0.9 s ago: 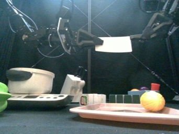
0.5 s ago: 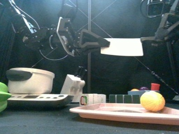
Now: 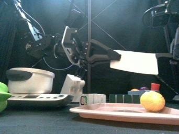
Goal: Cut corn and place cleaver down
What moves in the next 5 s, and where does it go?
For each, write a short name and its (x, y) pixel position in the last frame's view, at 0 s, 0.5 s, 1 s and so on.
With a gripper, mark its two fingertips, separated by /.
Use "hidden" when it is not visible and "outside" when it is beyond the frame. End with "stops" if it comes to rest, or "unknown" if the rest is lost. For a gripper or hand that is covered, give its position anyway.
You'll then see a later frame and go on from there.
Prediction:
white cleaver with black handle: (141, 62) (143, 73) (144, 72) (147, 76) (149, 78) (149, 78) (149, 78) (148, 76) (148, 77) (147, 82) (146, 88)
left gripper: (121, 57)/(120, 58) (123, 69)/(122, 69) (123, 67)/(122, 68) (126, 73)/(125, 74) (128, 79)/(127, 80) (127, 82)/(127, 82) (127, 82)/(127, 82) (127, 80)/(126, 81) (127, 81)/(126, 81) (126, 84)/(125, 84) (125, 87)/(124, 88)
right gripper: (175, 57)/(172, 59) (178, 69)/(176, 70) (178, 69)/(177, 71) (178, 71)/(178, 73) (178, 69)/(178, 71) (178, 64)/(178, 66) (178, 65)/(178, 67) (178, 62)/(178, 64) (178, 64)/(178, 65) (178, 72)/(178, 74) (178, 81)/(178, 82)

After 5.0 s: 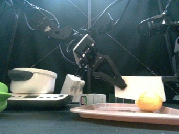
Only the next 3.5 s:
white cleaver with black handle: (146, 88) (145, 92) (143, 83) (143, 82) (137, 66) (142, 72) (162, 79) (172, 86)
yellow toy corn half: (150, 102) (154, 102) stops
yellow toy corn half: (145, 101) (143, 102) (139, 101) stops
left gripper: (125, 87)/(124, 88) (124, 95)/(123, 95) (122, 86)/(121, 87) (122, 86)/(121, 87) (127, 59)/(124, 63) (113, 33)/(112, 42) (102, 31)/(101, 40) (93, 29)/(93, 39)
right gripper: (178, 81)/(178, 82) (178, 83)/(176, 84) (175, 74)/(172, 76) (174, 72)/(171, 73) (169, 62)/(166, 64) (173, 64)/(171, 66) (178, 66)/(178, 68) (178, 69)/(178, 71)

